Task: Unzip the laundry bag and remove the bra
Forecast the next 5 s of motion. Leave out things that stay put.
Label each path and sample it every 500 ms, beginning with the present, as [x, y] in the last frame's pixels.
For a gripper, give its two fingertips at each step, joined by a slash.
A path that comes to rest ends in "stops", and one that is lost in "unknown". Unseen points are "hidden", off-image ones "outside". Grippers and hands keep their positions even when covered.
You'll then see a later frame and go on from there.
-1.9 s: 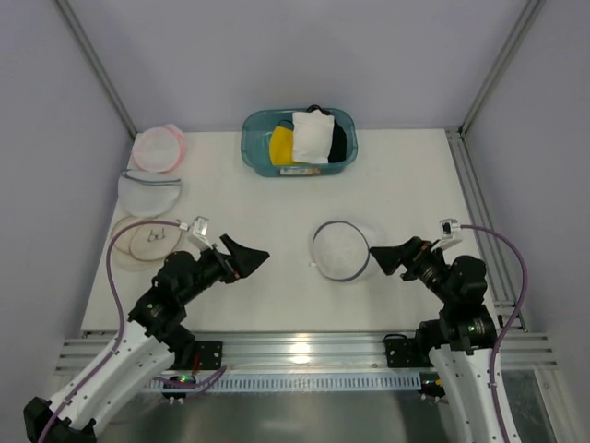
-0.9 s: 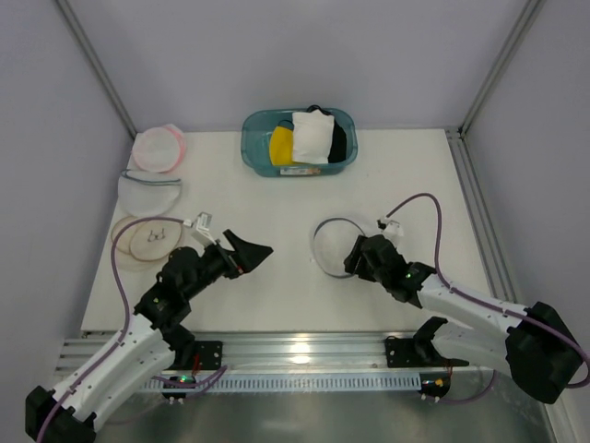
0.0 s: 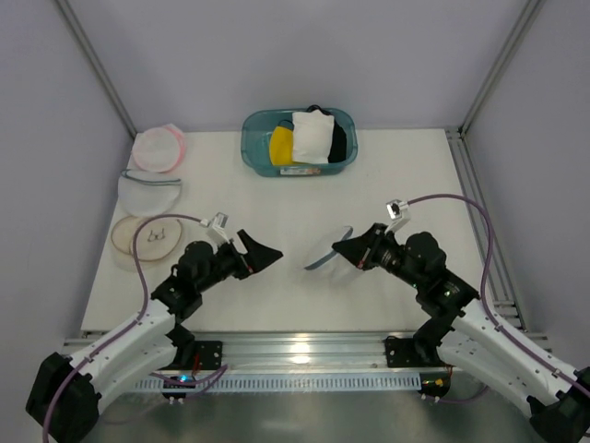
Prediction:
white mesh laundry bag with blue-grey zipper: [332, 252] [323, 251] [327, 257] [325, 262] [327, 266] [328, 272] [330, 269] [321, 266] [312, 264] [308, 261] [306, 260]
robot's left gripper: [265, 260]/[281, 253] [293, 258]/[299, 246] [303, 258]/[303, 240] [314, 250]/[311, 230] [316, 263]/[314, 243] [317, 272]/[316, 254] [319, 262]/[319, 262] [320, 259]/[320, 259] [292, 246]/[292, 246] [288, 250]/[288, 250] [286, 250]/[286, 250]
robot's right gripper: [334, 245]/[335, 245] [331, 251]/[331, 251] [339, 255]/[339, 255] [339, 258]/[339, 257] [342, 260]/[342, 260] [342, 260]/[342, 260] [344, 252]/[344, 252] [358, 254]/[382, 258] [347, 269]/[371, 266] [320, 284]/[336, 276] [312, 295]/[322, 289]

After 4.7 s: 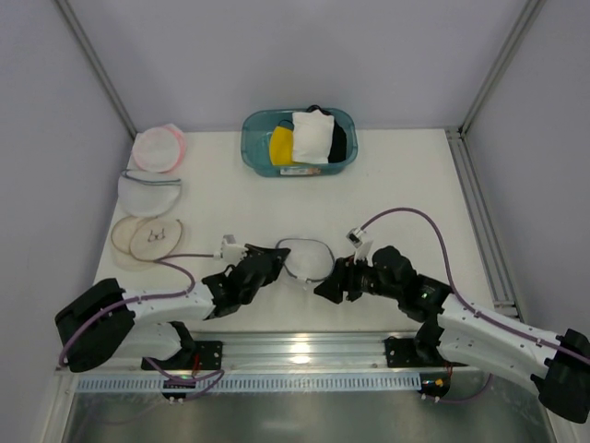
robot's left gripper: [287, 249]/[287, 249] [286, 252]/[286, 252] [294, 254]/[294, 254] [297, 254]/[297, 254] [296, 254]/[296, 254] [293, 252]/[294, 252] [292, 253]/[307, 251] [259, 262]/[280, 251] [270, 283]/[285, 265] [286, 272]/[296, 255] [290, 263]/[290, 263]
robot's right gripper: [315, 290]/[327, 284] [310, 299]/[319, 292] [306, 296]/[313, 291] [315, 284]/[316, 283] [331, 284]/[332, 284] [341, 285]/[342, 284] [349, 284]/[350, 284] [340, 285]/[341, 285] [304, 295]/[304, 295] [300, 291]/[300, 291] [302, 290]/[302, 290]

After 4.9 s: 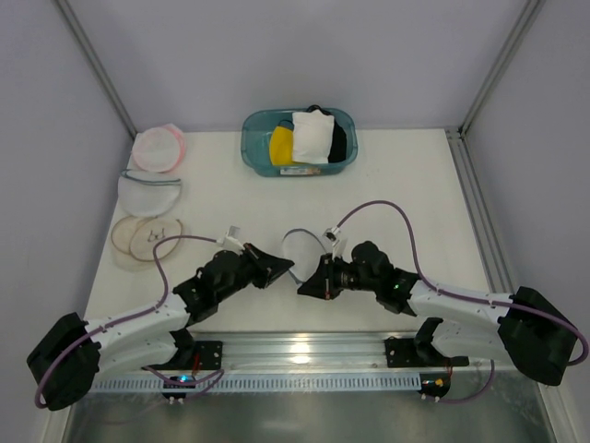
white mesh laundry bag with blue-grey zipper: [305, 258] [299, 261] [300, 260] [312, 253] [309, 255] [305, 257] [303, 257] [304, 259] [307, 261] [311, 258] [325, 245]
robot's left gripper: [292, 262]/[292, 262] [279, 262]/[279, 262] [275, 267]/[275, 267] [276, 252]/[296, 244] [267, 252]/[287, 239] [261, 286]/[279, 269] [287, 280]/[299, 267] [296, 268]/[296, 268] [298, 268]/[298, 267] [299, 264]/[299, 264] [299, 250]/[312, 245]
robot's right gripper: [299, 290]/[299, 290] [314, 290]/[315, 290] [332, 281]/[333, 281] [343, 278]/[344, 278] [337, 283]/[338, 283] [299, 291]/[299, 291] [294, 290]/[294, 289] [302, 288]/[302, 288] [326, 284]/[327, 284] [343, 266]/[344, 265] [356, 252]/[358, 252]

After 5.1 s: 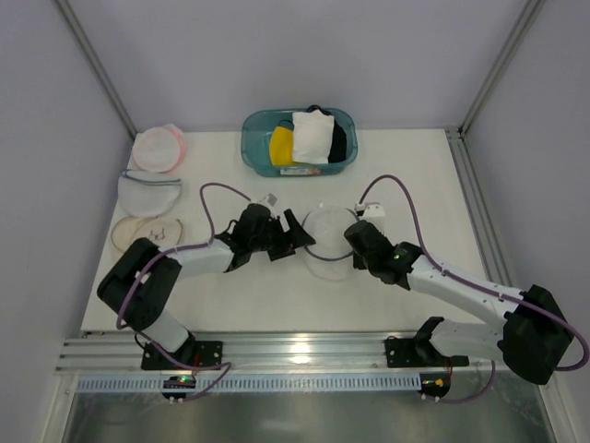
white mesh laundry bag with blue-grey zipper: [330, 241] [331, 245] [322, 256] [312, 265] [308, 268] [302, 267] [303, 261] [306, 258] [303, 259] [301, 265] [302, 266]
robot's left gripper: [296, 251]/[315, 242] [285, 255]/[303, 243] [298, 274]/[317, 260] [316, 260]/[317, 259] [315, 260]/[315, 260] [302, 259]/[302, 259] [295, 255]/[296, 255] [277, 254]/[296, 241] [281, 265]/[299, 251] [293, 270]/[306, 258] [303, 262]/[303, 262]
robot's right gripper: [360, 254]/[361, 254] [342, 270]/[343, 270] [314, 275]/[315, 274] [314, 279]/[314, 278] [320, 282]/[321, 281] [333, 281]/[334, 281] [331, 273]/[332, 273] [353, 267]/[354, 267] [314, 277]/[315, 277] [304, 282]/[305, 281] [312, 281]/[313, 281]

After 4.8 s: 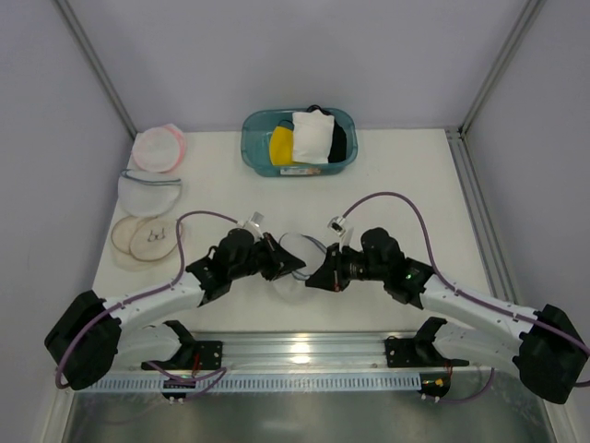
white mesh laundry bag with blue-grey zipper: [301, 266] [303, 267] [316, 265] [321, 265] [321, 265] [322, 265] [322, 265] [322, 267] [321, 268] [321, 270] [339, 282]
robot's left gripper: [303, 263]/[304, 263] [302, 262]/[302, 262] [289, 266]/[307, 251] [270, 264]/[289, 250] [257, 266]/[275, 252] [250, 268]/[268, 254] [250, 271]/[267, 257] [276, 265]/[297, 253] [307, 253]/[323, 247] [314, 261]/[314, 261] [305, 271]/[305, 271]
robot's right gripper: [307, 282]/[308, 282] [327, 283]/[328, 283] [352, 275]/[353, 275] [355, 256]/[388, 251] [313, 290]/[340, 267] [316, 284]/[333, 265] [318, 269]/[321, 265] [337, 254]/[337, 253] [350, 254]/[350, 254] [387, 256]/[388, 256] [345, 256]/[372, 256]

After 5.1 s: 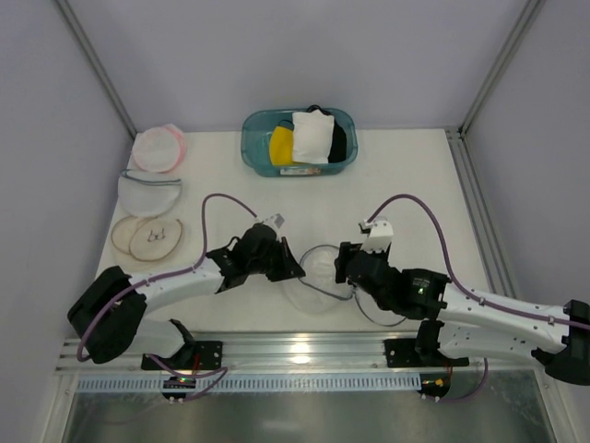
white mesh laundry bag with blue-grey zipper: [343, 285] [343, 292] [340, 293] [337, 286] [337, 275] [346, 293] [344, 293] [343, 293] [340, 294] [336, 294] [336, 295]
white bra: [324, 273] [320, 281] [319, 285] [328, 284] [327, 297] [311, 320] [303, 277] [328, 183] [316, 124] [304, 107] [325, 93]
robot's left gripper: [304, 273]/[304, 273] [298, 287]/[298, 287] [300, 288]/[300, 288] [300, 287]/[300, 287] [306, 280]/[306, 280] [302, 278]/[302, 278] [303, 277]/[303, 277] [300, 278]/[300, 278] [299, 278]/[299, 278] [295, 280]/[295, 280] [294, 283]/[294, 283]
robot's right gripper: [337, 261]/[361, 259] [316, 281]/[336, 277] [321, 287]/[322, 287] [337, 271]/[338, 271] [327, 290]/[327, 290] [319, 314]/[319, 314] [317, 271]/[318, 271] [346, 185]/[346, 185] [324, 114]/[325, 114] [314, 103]/[314, 103] [338, 99]/[338, 99]

